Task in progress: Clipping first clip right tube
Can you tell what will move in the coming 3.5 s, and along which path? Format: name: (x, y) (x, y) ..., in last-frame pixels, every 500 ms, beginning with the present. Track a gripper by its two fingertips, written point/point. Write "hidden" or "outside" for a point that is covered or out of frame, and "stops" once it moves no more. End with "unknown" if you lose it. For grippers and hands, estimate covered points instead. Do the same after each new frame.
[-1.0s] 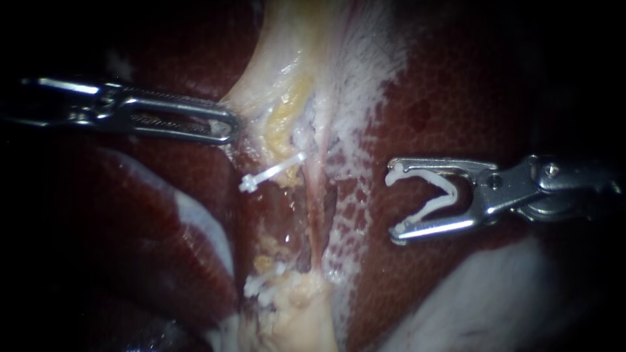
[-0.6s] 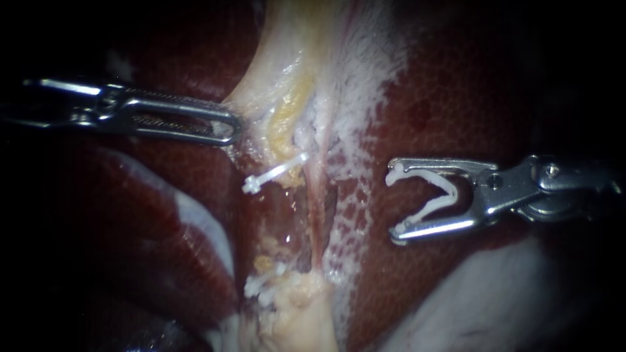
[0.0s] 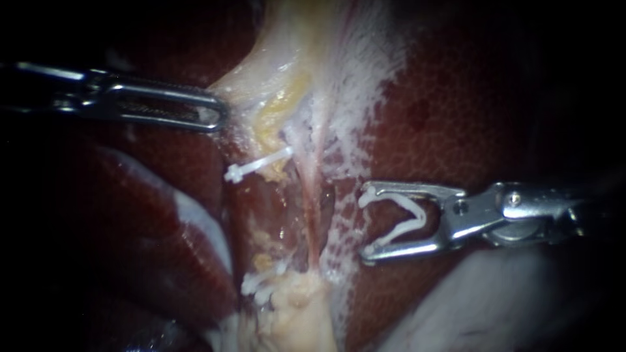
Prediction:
white surgical clip: (391, 219) (350, 231) (331, 233) (320, 250) (310, 264) (304, 272) stops
left gripper: (225, 110)/(219, 118) (208, 93)/(202, 102) (209, 102)/(203, 110) (211, 110)/(205, 118) stops
right gripper: (364, 187)/(362, 258) (326, 201)/(320, 267) (307, 202)/(300, 265) (296, 222)/(291, 285) (286, 241)/(281, 301) (280, 254)/(275, 306) (278, 260)/(274, 297) (276, 266)/(273, 289)

